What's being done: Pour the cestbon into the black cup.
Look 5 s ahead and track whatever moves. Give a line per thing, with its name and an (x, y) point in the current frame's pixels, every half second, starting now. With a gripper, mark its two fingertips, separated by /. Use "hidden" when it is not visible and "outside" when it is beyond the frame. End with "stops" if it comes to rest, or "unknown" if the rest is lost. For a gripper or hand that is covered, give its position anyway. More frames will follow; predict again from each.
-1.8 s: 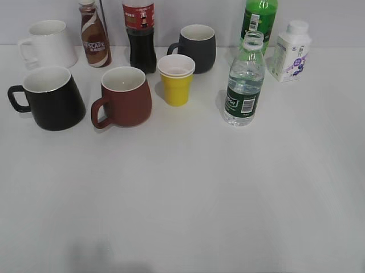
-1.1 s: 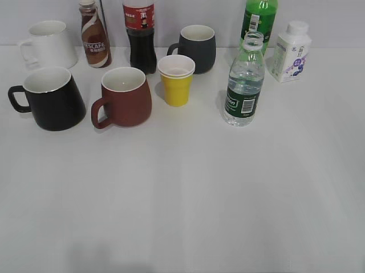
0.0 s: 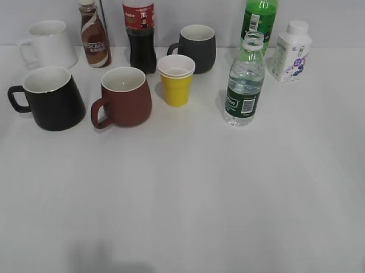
black mug with white interior: (51, 98) (51, 98) (51, 98) (51, 98) (51, 98) (52, 97) (56, 97) (46, 79) (41, 65) (38, 52) (38, 52)
robot's left gripper: outside outside outside/(8, 113) (2, 104)/(15, 103) (8, 96)/(20, 95) (8, 99)/(26, 98) (30, 88)/(34, 89) (18, 68)/(21, 68) (3, 33)/(5, 33) (7, 33)/(9, 34) (7, 32)/(10, 32)
robot's right gripper: outside outside outside outside outside outside outside outside (332, 41)/outside (283, 107)/(316, 106) (262, 83)/(294, 78)

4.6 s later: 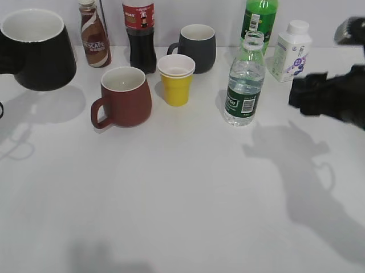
black mug with white interior: (37, 50) (38, 52) (39, 54) (59, 64) (103, 84) (139, 105) (140, 108) (141, 111) (140, 114) (139, 117) (139, 111)
clear Cestbon water bottle: (245, 81) (246, 80) (248, 80) (238, 61) (215, 28) (204, 21) (205, 20) (206, 19) (205, 16) (204, 14) (205, 25)
robot's left gripper: (5, 29)/(8, 30) (7, 32)/(10, 32) (7, 32)/(10, 32) (26, 35)/(29, 36) (96, 58)/(98, 59) (125, 75)/(127, 76) (123, 70)/(125, 72) (123, 75)/(125, 76) (123, 82)/(125, 83) stops
robot's right gripper: (298, 85)/(333, 85) (255, 98)/(288, 91) (236, 101)/(271, 96) (232, 96)/(253, 94) (201, 47)/(219, 25) (200, 43)/(206, 11) (205, 41)/(204, 9) (207, 23)/outside (205, 10)/outside (204, 2)/outside outside

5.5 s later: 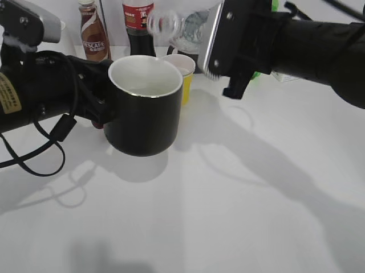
black mug with white interior: (140, 105) (70, 40) (36, 59) (43, 77) (50, 94) (55, 98) stops
clear Cestbon water bottle: (206, 38) (234, 15) (249, 28) (249, 29) (250, 30) (250, 31) (265, 38) (266, 66) (256, 84) (253, 86) (253, 86)
robot's left gripper: (123, 71)/(126, 72) (45, 16)/(48, 16) (8, 49)/(10, 49) (24, 81)/(26, 81) (25, 89)/(29, 89) (18, 87)/(31, 87) (7, 108)/(19, 107) outside/(12, 93) outside/(11, 80) outside outside
robot's right gripper: (201, 49)/(209, 18) (211, 29)/(234, 17) (227, 33)/(250, 25) (228, 36)/(251, 28) (228, 39)/(252, 31) (229, 39)/(252, 31) (240, 44)/(264, 38) (242, 89)/(262, 85) (233, 102)/(257, 95) (246, 36)/(283, 24) outside

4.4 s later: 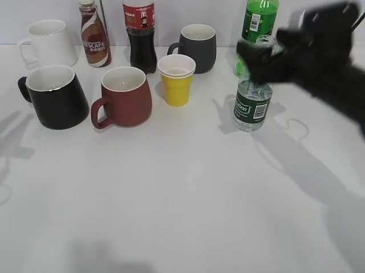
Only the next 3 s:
robot's right gripper: (241, 46)/(277, 34) outside outside outside stops

